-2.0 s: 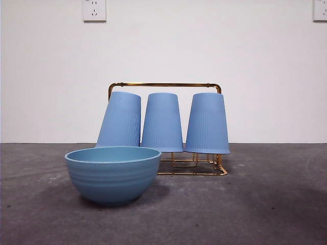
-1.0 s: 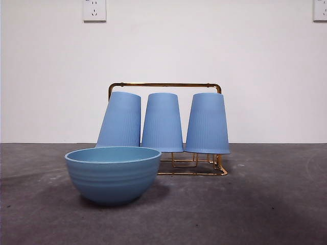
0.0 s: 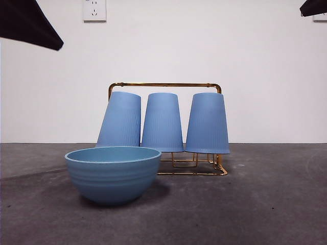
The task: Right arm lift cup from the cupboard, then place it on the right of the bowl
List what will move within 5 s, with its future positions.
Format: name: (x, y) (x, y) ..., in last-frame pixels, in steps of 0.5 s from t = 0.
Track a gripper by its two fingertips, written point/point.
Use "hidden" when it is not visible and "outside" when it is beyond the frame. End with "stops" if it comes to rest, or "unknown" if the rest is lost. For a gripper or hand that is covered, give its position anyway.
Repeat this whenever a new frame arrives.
blue ribbed cup: (207, 124) (207, 124) (207, 124) (207, 124) (207, 124) (207, 116) (217, 76) (225, 65) (204, 77) (190, 73) (179, 79)
left gripper: (63, 43)/(59, 50) (80, 34)/(47, 65) (82, 32)/(46, 67) (82, 32)/(44, 69) (82, 32)/(44, 69) (82, 32)/(44, 69) (85, 33)/(48, 73) (108, 35)/(79, 94) (141, 38)/(123, 106) (164, 36)/(154, 97) (172, 40)/(167, 79)
right gripper: (300, 9)/(302, 15) (290, 1)/(313, 37) (241, 42)/(278, 71) (198, 82)/(236, 96) (187, 105)/(223, 114) (193, 101)/(222, 106) (204, 59)/(235, 66) (215, 40)/(248, 59) (203, 45)/(228, 81) (191, 42)/(212, 82) (181, 46)/(204, 91)

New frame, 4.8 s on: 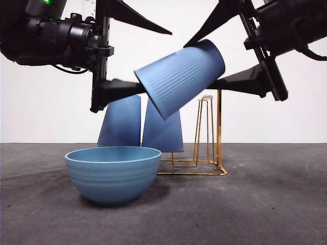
blue ribbed cup: (181, 78) (176, 81) (173, 91) (172, 100) (181, 111) (196, 143) (204, 157) stops
left gripper: (172, 34)/(166, 86) (171, 48)/(168, 71) (173, 64)/(170, 69) (180, 75)/(176, 78) (198, 91)/(194, 93) (219, 131)/(214, 130) (236, 135)/(210, 137) (219, 53)/(173, 68) (118, 3)/(79, 29) outside outside
right gripper: (183, 47)/(204, 87) (179, 44)/(205, 96) (199, 42)/(234, 99) (253, 25)/(292, 62) (278, 0)/(309, 13) outside outside outside outside outside outside

